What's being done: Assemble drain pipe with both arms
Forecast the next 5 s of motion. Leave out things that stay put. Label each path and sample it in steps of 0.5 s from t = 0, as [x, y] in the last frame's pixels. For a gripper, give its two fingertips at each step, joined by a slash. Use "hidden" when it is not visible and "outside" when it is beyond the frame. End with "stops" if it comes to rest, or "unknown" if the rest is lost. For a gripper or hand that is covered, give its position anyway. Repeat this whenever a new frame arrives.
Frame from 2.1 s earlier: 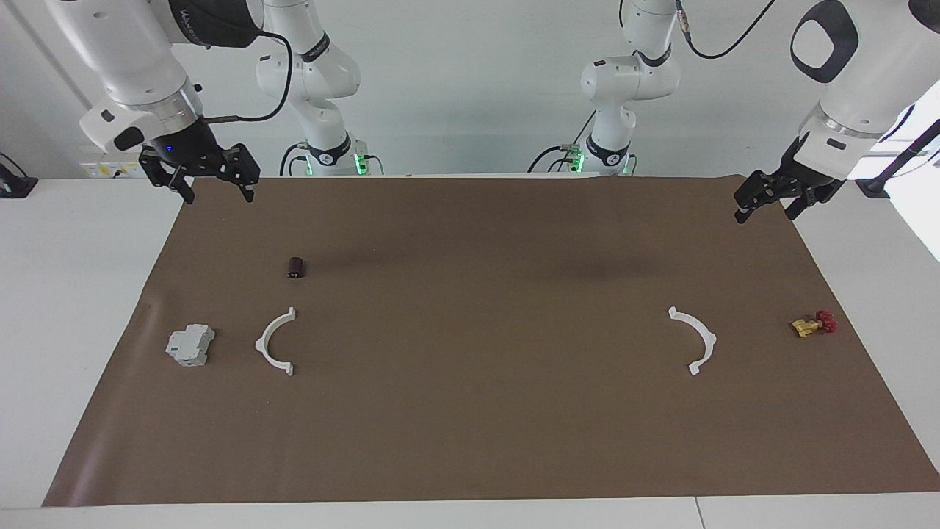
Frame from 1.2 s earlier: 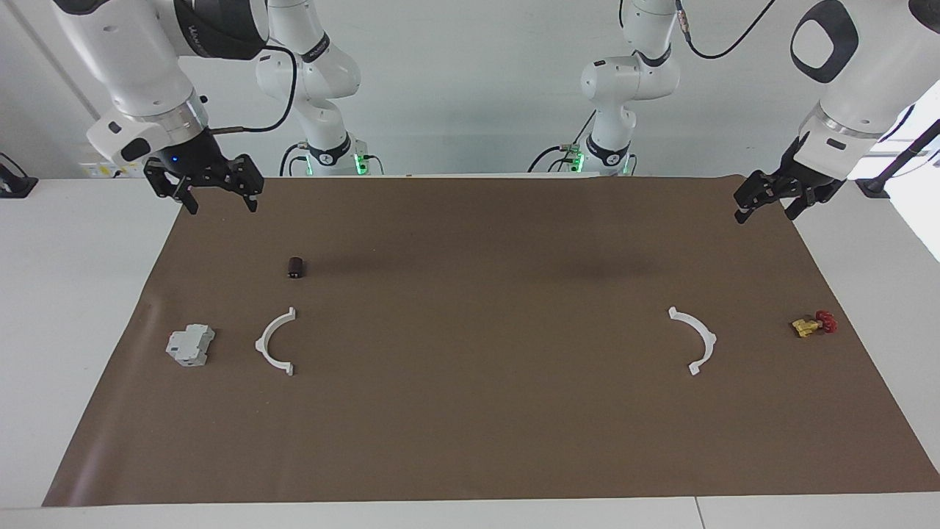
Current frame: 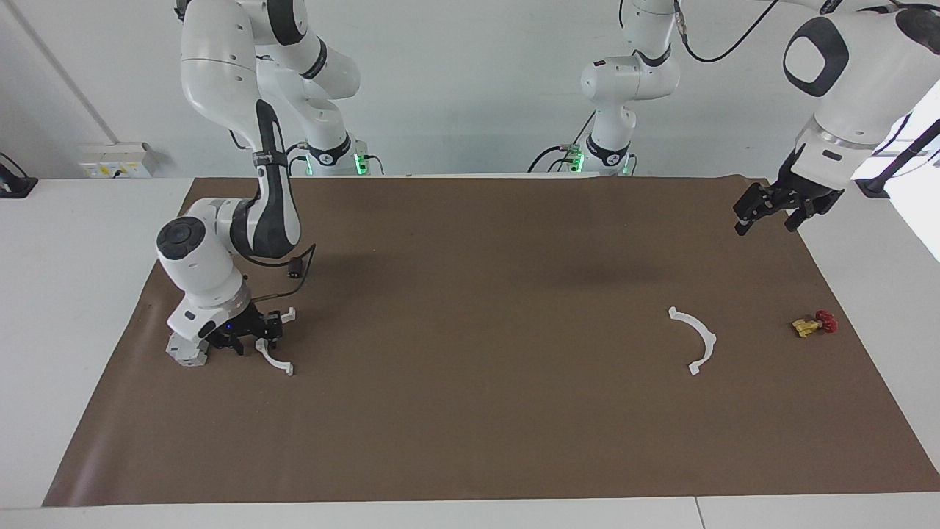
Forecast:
white half-ring pipe clamp: [275, 341] [275, 341] [321, 333] [399, 326] [439, 335] stops
white half-ring pipe clamp: [695, 339] [695, 339] [695, 339] [695, 340] [696, 341] [696, 337] [633, 327] [561, 328] [524, 332] [487, 332] [474, 332]
robot's left gripper: [744, 231]/[790, 227] [724, 289]/[765, 285] [703, 336]/[739, 333] [702, 341]/[723, 340] [710, 342]/[719, 342] [713, 331]/[722, 331] [633, 326]/[643, 326] [556, 331]/[565, 331] [516, 333]/[525, 332] [495, 335]/[504, 335] [484, 335]/[493, 335]
robot's right gripper: [240, 351]/[272, 346] [251, 350]/[271, 346] [265, 347]/[274, 345] [408, 323]/[418, 323] [421, 337]/[430, 337] [419, 334]/[428, 333] [418, 334]/[429, 334] [387, 329]/[426, 328] [280, 265]/[332, 265] [221, 191]/[276, 193] [211, 188]/[266, 189]

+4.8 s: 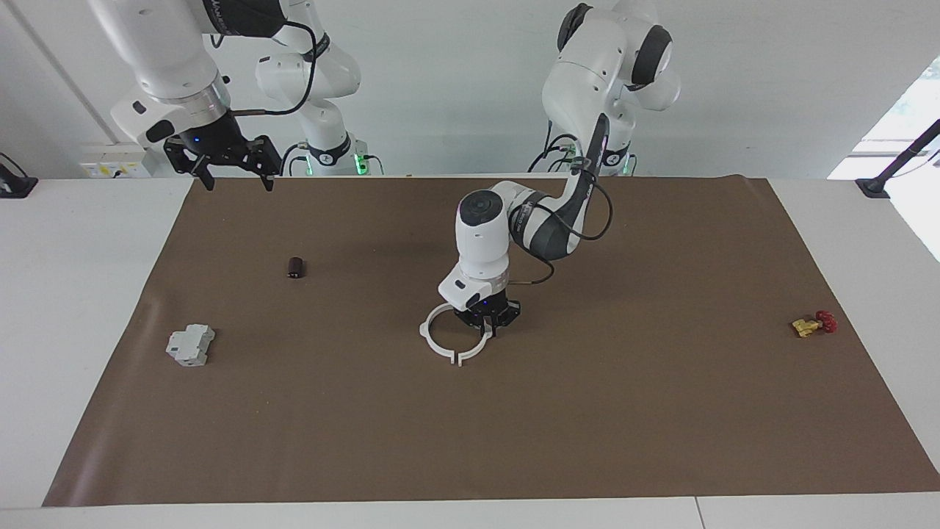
robot's left gripper: [484, 335]/[493, 335] [483, 334]/[492, 334] [478, 331]/[486, 331] [478, 331]/[486, 331] [478, 332]/[486, 332] [478, 333]/[486, 333] [477, 334]/[486, 334] [473, 334]/[492, 335] [480, 331]/[521, 330] [597, 303]/[639, 291] [691, 270]/[735, 264]
robot's right gripper: [212, 185]/[267, 187] [211, 189]/[266, 190] [208, 191]/[263, 193] [201, 192]/[256, 193] [200, 192]/[255, 193] [192, 193]/[247, 194] stops

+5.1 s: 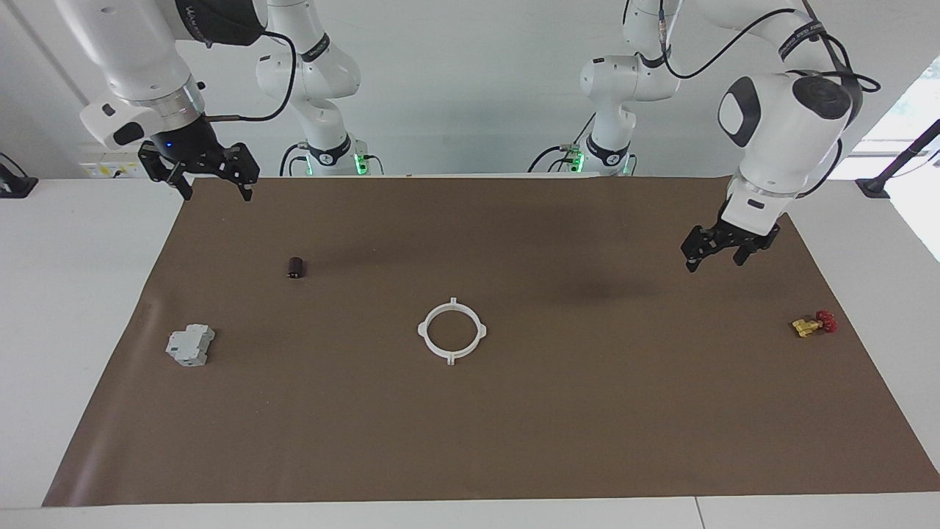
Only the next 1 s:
robot's left gripper: [705, 261]/[750, 256] [738, 227]/[787, 223] [759, 212]/[808, 208]

